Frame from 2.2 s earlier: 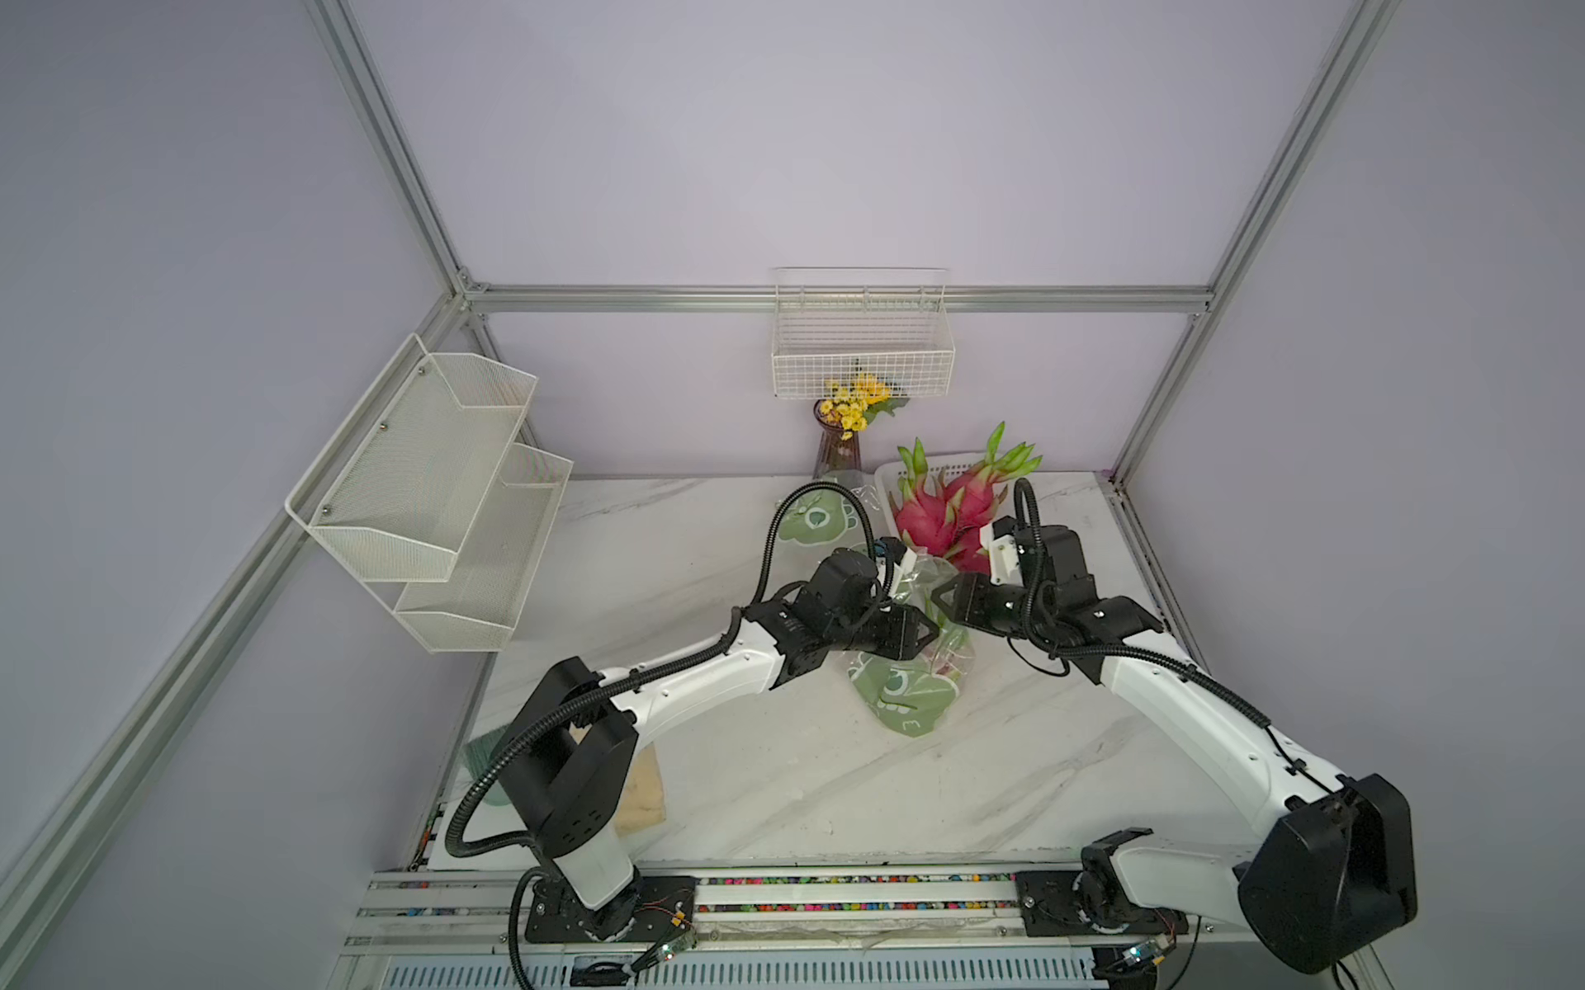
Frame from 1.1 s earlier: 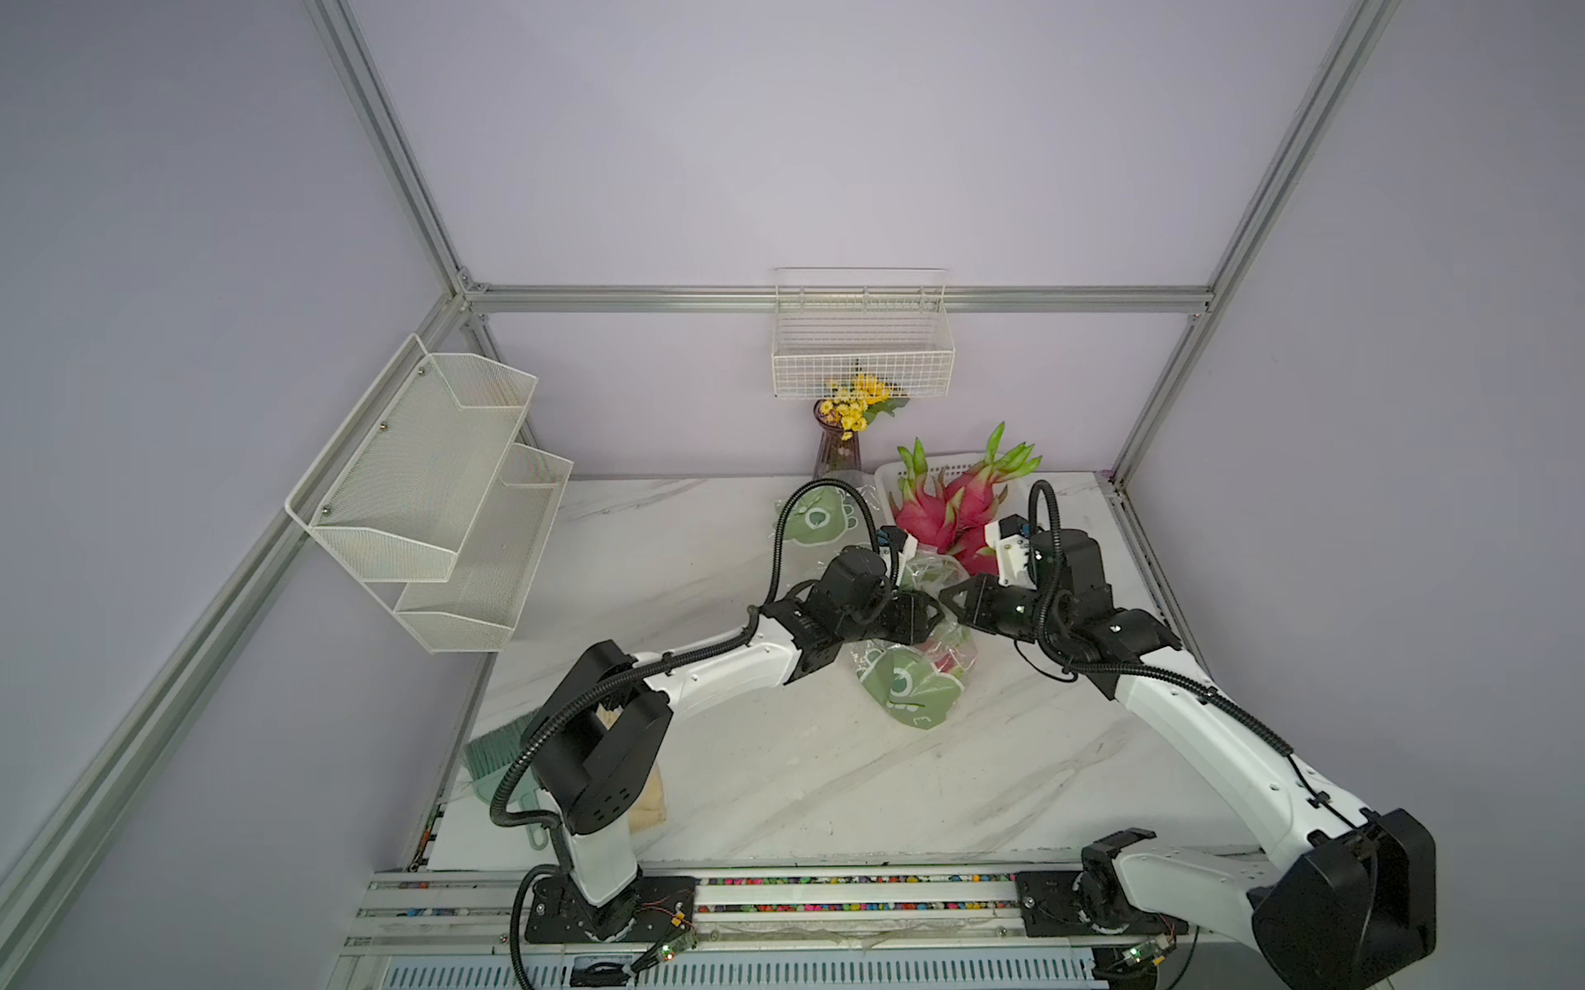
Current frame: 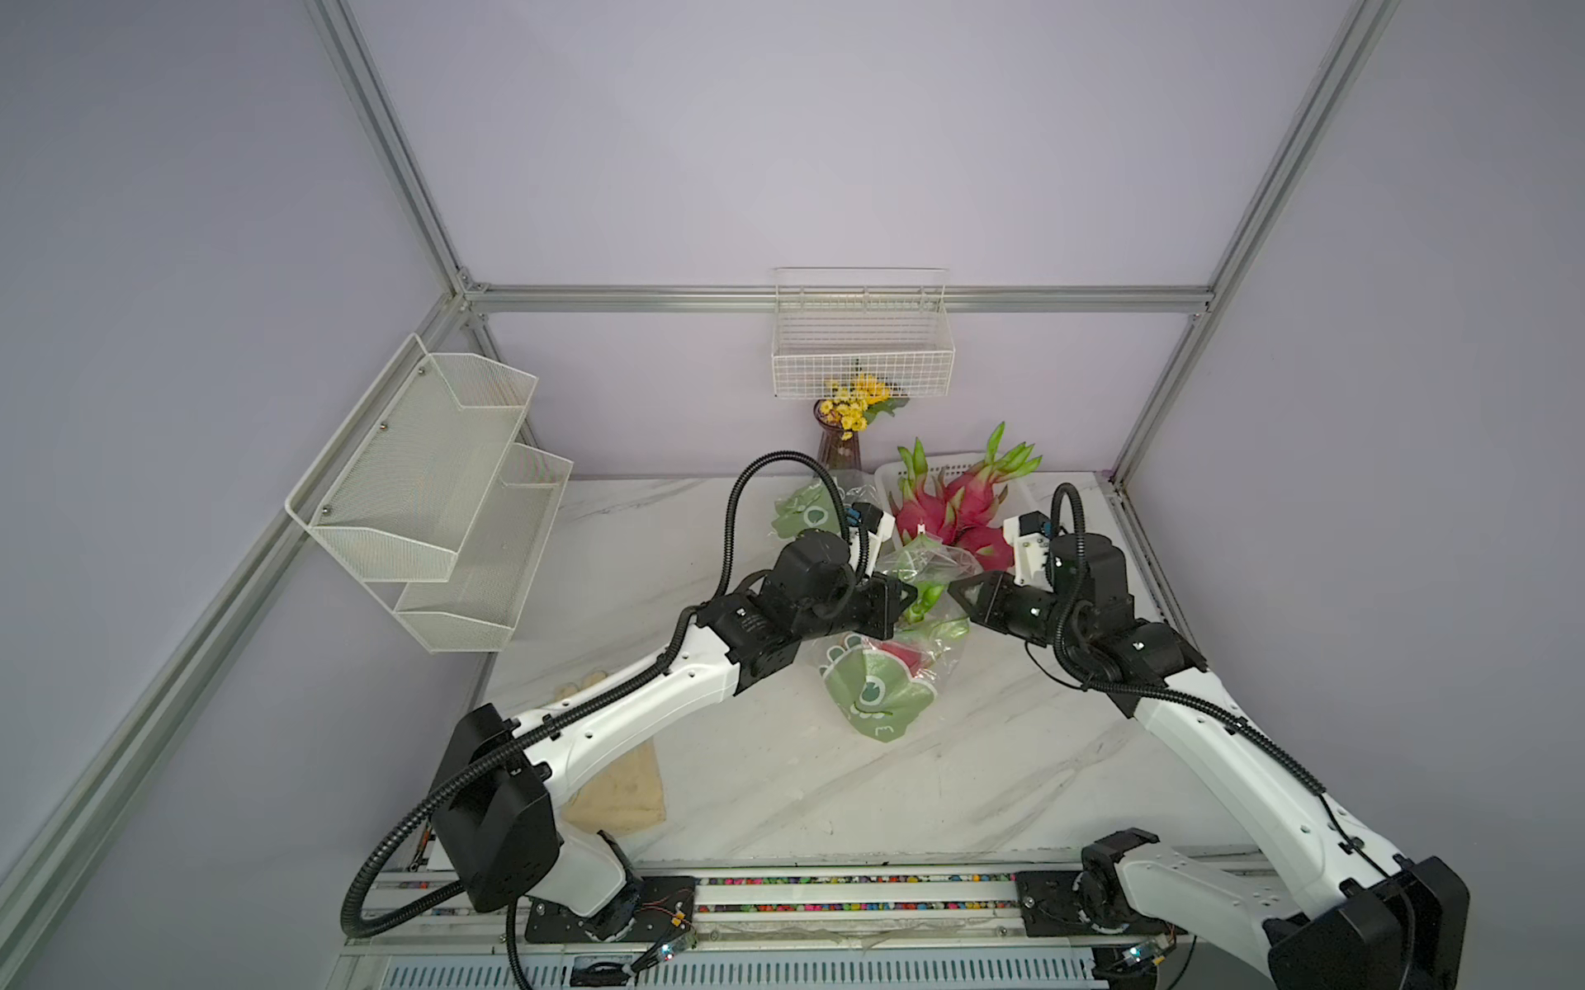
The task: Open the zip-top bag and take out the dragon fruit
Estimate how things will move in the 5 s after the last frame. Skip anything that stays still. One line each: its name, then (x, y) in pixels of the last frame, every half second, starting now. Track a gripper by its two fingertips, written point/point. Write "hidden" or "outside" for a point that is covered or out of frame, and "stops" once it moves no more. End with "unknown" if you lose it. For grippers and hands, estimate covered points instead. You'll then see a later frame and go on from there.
clear zip-top bag with green print: (896, 641) (887, 621) (867, 569) (832, 536) (816, 521) (814, 521) (804, 536) (775, 557) (718, 567) (701, 562) (698, 549)
pink dragon fruit: (904, 646) (894, 629) (864, 585) (822, 553) (806, 539) (807, 529) (799, 515) (768, 490) (716, 478) (696, 438) (723, 450)
robot's left gripper: (915, 593)/(916, 593) (909, 566)/(910, 566) (867, 518)/(868, 518) (809, 487)/(810, 487) (786, 473)/(787, 473) (787, 472)/(788, 471) (782, 447)/(783, 446) (731, 387)/(733, 386) (680, 361)/(682, 360) (678, 328)/(680, 327) (703, 362)/(705, 362)
robot's right gripper: (951, 587)/(955, 589) (939, 582)/(960, 588) (949, 584)/(988, 570) (865, 633)/(894, 601) (806, 638)/(838, 597) (816, 610)/(826, 598) (815, 627)/(817, 626) (785, 631)/(786, 629) (722, 626)/(723, 625) (714, 637)/(717, 636) (699, 611)/(718, 611)

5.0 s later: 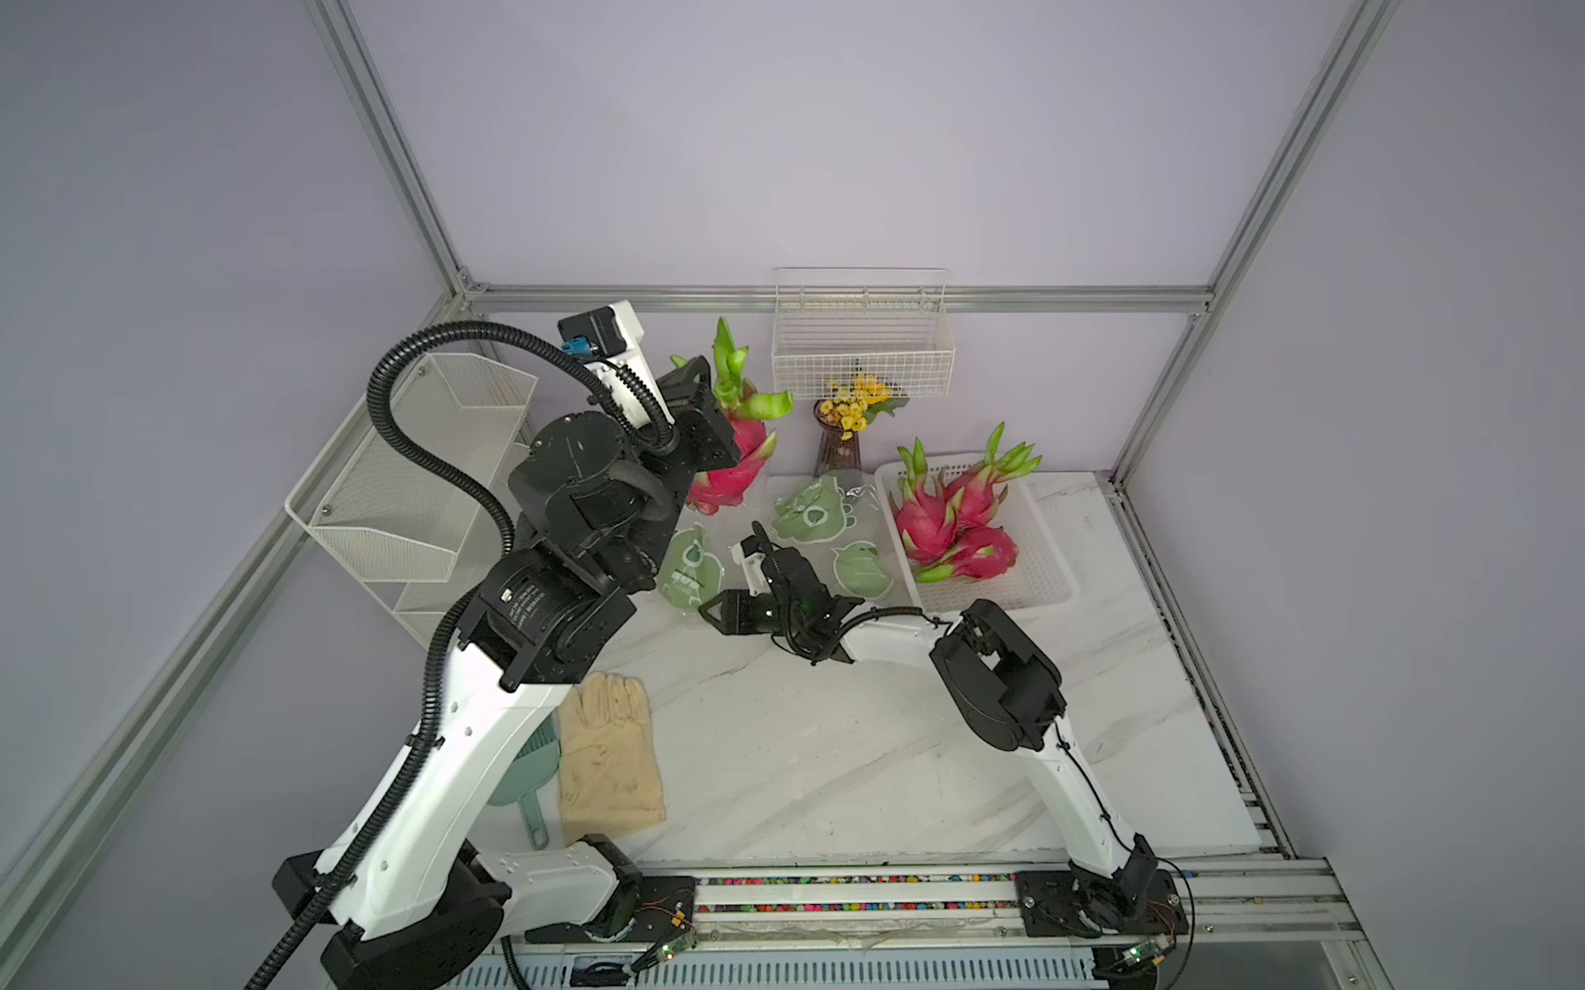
pink dragon fruit: (723, 450) (754, 478) (830, 483) (935, 519) (1002, 573) (986, 580) stops
robot's left gripper: (703, 362)/(705, 362) (721, 375)/(722, 374) (839, 389)/(841, 389) (953, 457)/(955, 457) (1011, 510)/(1012, 510) (1011, 521)/(1012, 521) (1004, 546)/(1006, 546) (1002, 538)/(1023, 541) (906, 449)/(941, 453) (749, 541)/(775, 538) (748, 577)/(772, 572)
robot's right gripper: (699, 611)/(718, 611) (740, 583)/(767, 584) (917, 507)/(944, 516) (1043, 504)/(1070, 524) (1061, 511)/(1087, 533) (1062, 514)/(1088, 535) (1064, 513)/(1090, 535) (1066, 513)/(1093, 534) (1066, 513)/(1095, 532) (1058, 521)/(1088, 541) (1052, 535)/(1084, 554)

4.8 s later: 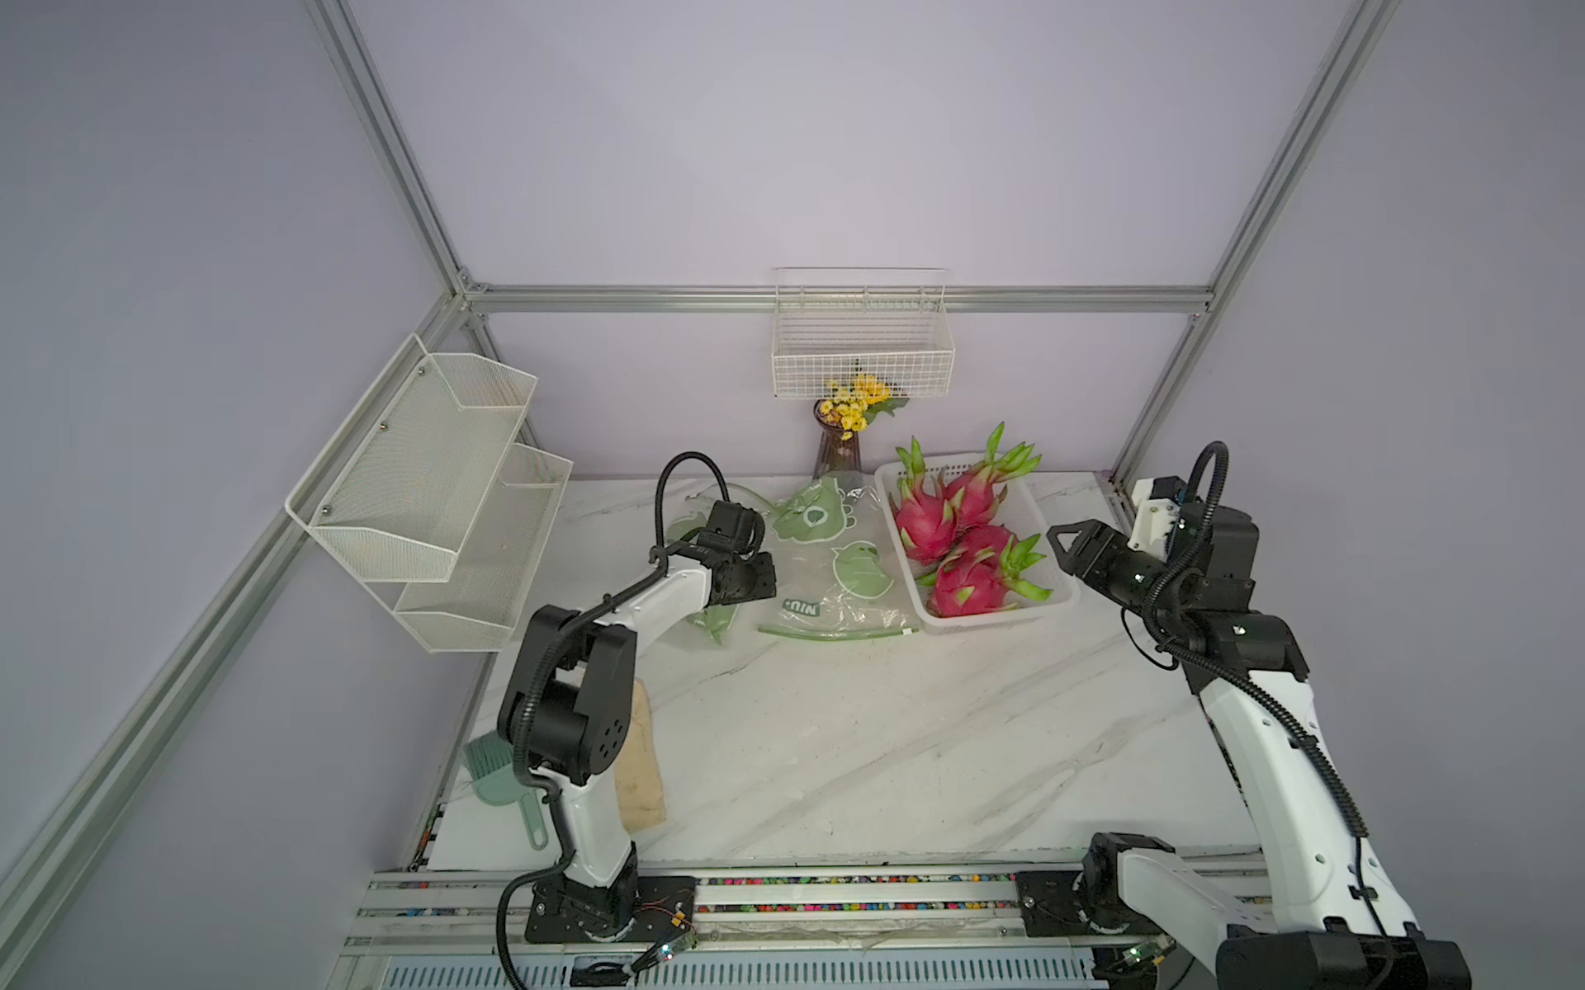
robot's left gripper: (748, 585)/(773, 580) (744, 555)/(767, 549) (687, 550)/(731, 543) (594, 642)/(660, 622) (571, 657)/(637, 637) (589, 627)/(653, 615) (598, 615)/(660, 607) (597, 615)/(659, 606) (591, 627)/(654, 617) (594, 608)/(656, 599) unknown
robot's right gripper: (1052, 531)/(1082, 550) (1051, 556)/(1093, 578) (1056, 589)/(1106, 606) (1025, 630)/(1080, 639) (1005, 619)/(1056, 621) (997, 604)/(1046, 603) stops

